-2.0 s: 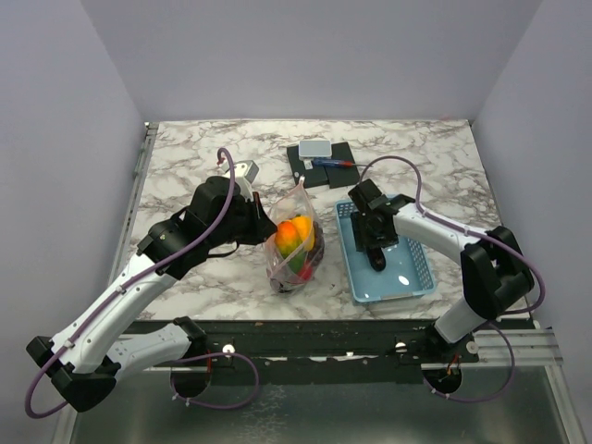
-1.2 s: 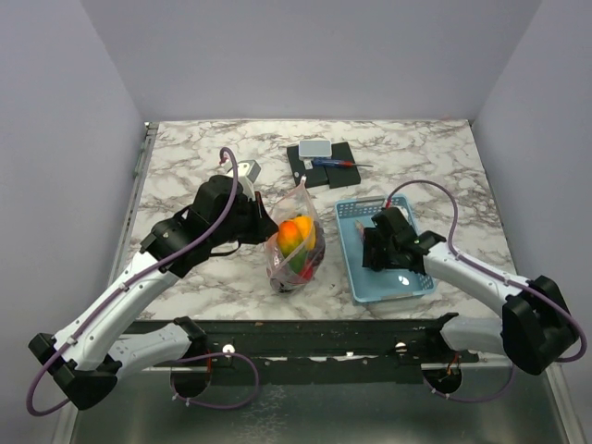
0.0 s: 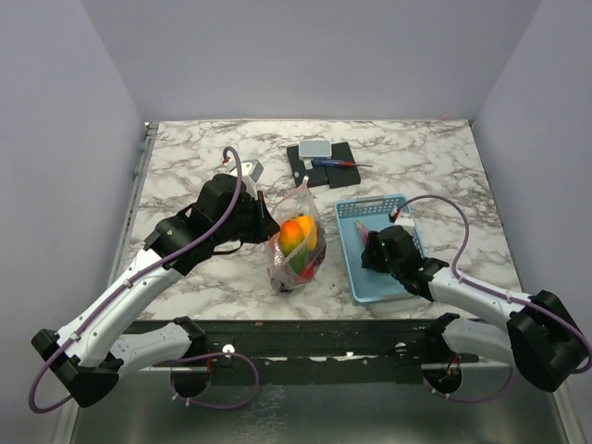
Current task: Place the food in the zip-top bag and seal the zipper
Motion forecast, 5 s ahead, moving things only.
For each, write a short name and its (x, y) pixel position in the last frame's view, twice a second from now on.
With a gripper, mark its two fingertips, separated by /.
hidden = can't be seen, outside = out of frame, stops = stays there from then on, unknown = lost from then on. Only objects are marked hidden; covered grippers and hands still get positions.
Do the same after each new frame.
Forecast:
purple eggplant: (371, 248) (369, 246) (371, 237) (365, 215) (358, 191) (350, 201) (352, 221) (350, 232) (347, 240) (344, 246) (340, 250)
clear zip-top bag of produce: (296, 241) (296, 241) (296, 241) (296, 241) (298, 239) (302, 240) (305, 241) (312, 248) (319, 257) (326, 265) (323, 266)
robot's left gripper: (280, 227)/(280, 227) (280, 227)/(280, 227) (280, 228)/(280, 228) (280, 228)/(280, 228) (286, 221)/(286, 221) (292, 215)/(292, 215) (301, 213)/(301, 213) (315, 220)/(315, 220) (332, 236)/(332, 236) (340, 246)/(340, 246) (336, 248)/(336, 248)
robot's right gripper: (363, 254)/(385, 257) (365, 255)/(381, 257) (369, 244)/(382, 246) (365, 231)/(379, 230) (364, 206)/(378, 201) (357, 213)/(369, 206) (362, 234)/(373, 228) (357, 238)/(369, 232) (353, 244)/(366, 239) (346, 254)/(358, 247) (339, 266)/(350, 260)

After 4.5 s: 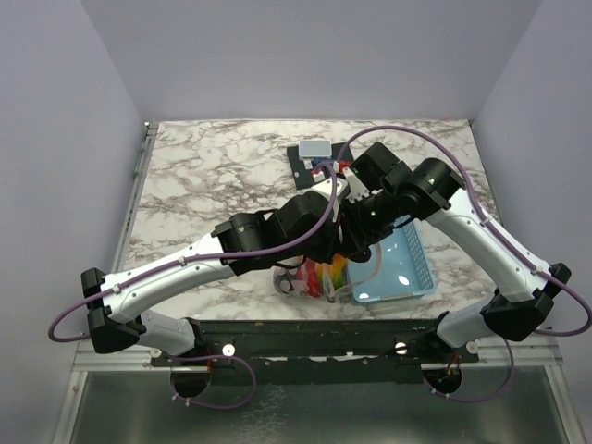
purple eggplant: (344, 246) (340, 250) (336, 253) (343, 260) (344, 261) (341, 261) (338, 261) (337, 258) (341, 258) stops
robot's left gripper: (340, 246)/(340, 246) (336, 248)/(336, 248) (333, 248)/(333, 248) (337, 243)/(337, 243) (340, 238)/(340, 238) (341, 237)/(341, 237) (341, 237)/(341, 237) (342, 238)/(342, 238) (338, 235)/(338, 235) (336, 232)/(336, 232) (334, 231)/(334, 231)
robot's right gripper: (346, 254)/(358, 247) (339, 266)/(350, 260) (333, 261)/(345, 256) (334, 261)/(353, 253) (342, 263)/(362, 256) (351, 267)/(369, 262) (347, 265)/(357, 262) (344, 256)/(345, 256) (344, 241)/(354, 238) (353, 240)/(367, 237) (370, 252)/(388, 251)

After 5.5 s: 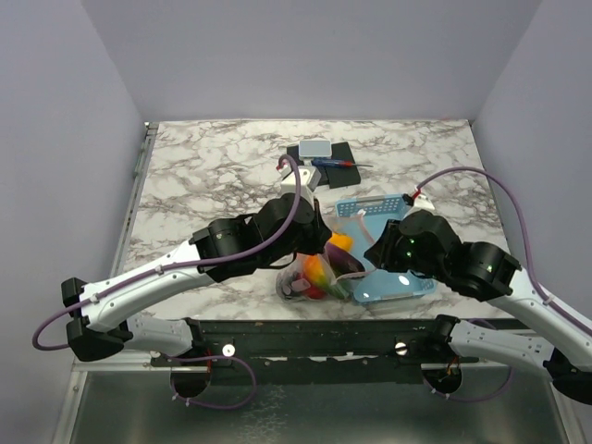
purple eggplant: (341, 258) (329, 256) (307, 246) (307, 241) (311, 239) (295, 227) (295, 231) (295, 234) (295, 235) (293, 238) (289, 247)
clear zip-top bag of produce: (327, 262) (318, 256) (302, 246) (310, 246) (307, 239) (296, 227) (294, 234) (294, 237) (295, 237) (294, 241) (291, 248)
robot's left gripper: (331, 232)/(331, 232) (318, 233)/(318, 233) (293, 231)/(293, 231) (291, 234)/(291, 234) (296, 225)/(296, 225) (278, 196)/(278, 196) (280, 193)/(280, 193) (283, 201)/(283, 201) (282, 203)/(282, 203) (284, 209)/(284, 209) (282, 217)/(282, 217)
robot's right gripper: (366, 253)/(371, 253) (350, 232)/(350, 232) (322, 203)/(322, 203) (317, 196)/(317, 196) (321, 200)/(321, 200) (323, 209)/(323, 209) (317, 224)/(317, 224) (309, 214)/(325, 212) (321, 202)/(340, 188) (333, 225)/(346, 201) (334, 246)/(340, 216)

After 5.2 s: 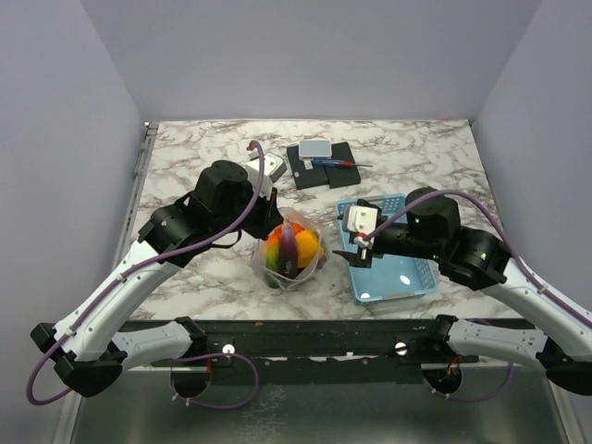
purple eggplant: (288, 251) (287, 253) (287, 254) (286, 254) (285, 258) (286, 261) (288, 261) (288, 268) (289, 274) stops
clear zip-top bag of produce: (290, 251) (289, 253) (289, 253) (289, 253) (289, 256) (290, 260) (294, 262) (295, 267) (294, 272) stops
robot's left gripper: (283, 219)/(283, 219) (280, 222)/(280, 222) (280, 223)/(280, 223) (280, 223)/(280, 223) (277, 224)/(277, 224) (268, 222)/(271, 224) (253, 200)/(280, 228) (298, 207)/(312, 243) (326, 227)/(328, 265) (340, 249)/(340, 285) (327, 242)/(335, 275)
robot's right gripper: (332, 250)/(336, 219) (328, 244)/(331, 214) (322, 239)/(322, 215) (320, 228)/(320, 226) (319, 221)/(319, 221) (324, 234)/(324, 233) (320, 245)/(320, 244) (326, 255)/(326, 254) (327, 259)/(327, 258) (330, 262)/(330, 261) (333, 260)/(333, 259)

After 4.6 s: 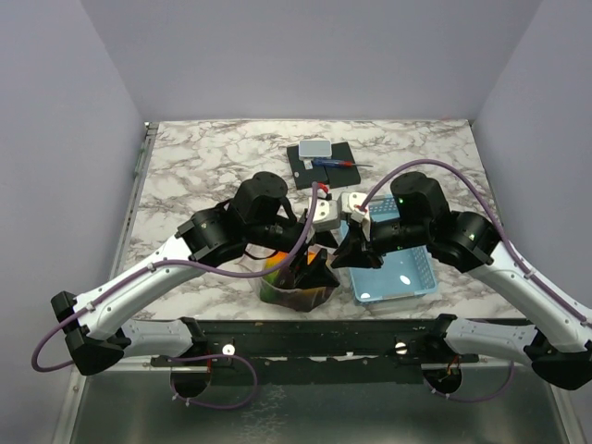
clear zip-top bag of produce: (295, 276) (295, 276) (296, 279) (294, 280) (293, 282) (294, 286) (297, 286) stops
robot's left gripper: (339, 248)/(340, 283) (325, 242)/(334, 274) (316, 254)/(322, 271) (314, 263)/(314, 263) (309, 265)/(309, 265) (311, 265)/(311, 265) (311, 264)/(311, 264) (312, 262)/(312, 262) (312, 262)/(312, 262) (312, 263)/(312, 263) (316, 240)/(325, 268)
robot's right gripper: (331, 262)/(331, 261) (333, 260)/(333, 259) (332, 256)/(332, 256) (330, 258)/(331, 245) (334, 271)/(337, 247) (325, 266)/(327, 246) (322, 262)/(323, 254) (323, 266)/(324, 254) (322, 262)/(322, 256) (321, 261)/(321, 261) (320, 268)/(320, 268)

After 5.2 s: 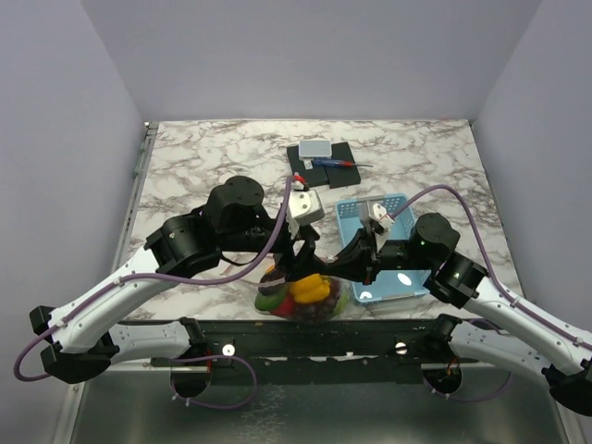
purple eggplant: (278, 274) (279, 276) (280, 277) (280, 277) (280, 277) (286, 284) (285, 275) (289, 270) (286, 262) (292, 253) (296, 247)
clear zip-top bag of produce: (299, 288) (296, 287) (296, 287) (296, 287) (296, 287) (305, 294) (309, 287) (312, 280) (310, 269) (314, 261) (314, 253)
robot's left gripper: (321, 239)/(329, 268) (330, 251)/(334, 267) (333, 257)/(334, 263) (333, 259)/(334, 264) (334, 260)/(334, 261) (334, 258)/(334, 258) (321, 259)/(321, 259) (307, 258)/(307, 259) (291, 257)/(292, 257) (282, 259)/(282, 260) (271, 260)/(271, 260)
robot's right gripper: (320, 269)/(320, 269) (319, 270)/(319, 270) (318, 270)/(318, 270) (318, 270)/(318, 270) (320, 268)/(320, 268) (328, 262)/(328, 262) (330, 252)/(330, 252) (336, 239)/(336, 239) (341, 226)/(341, 226) (350, 212)/(350, 212) (355, 205)/(355, 205)

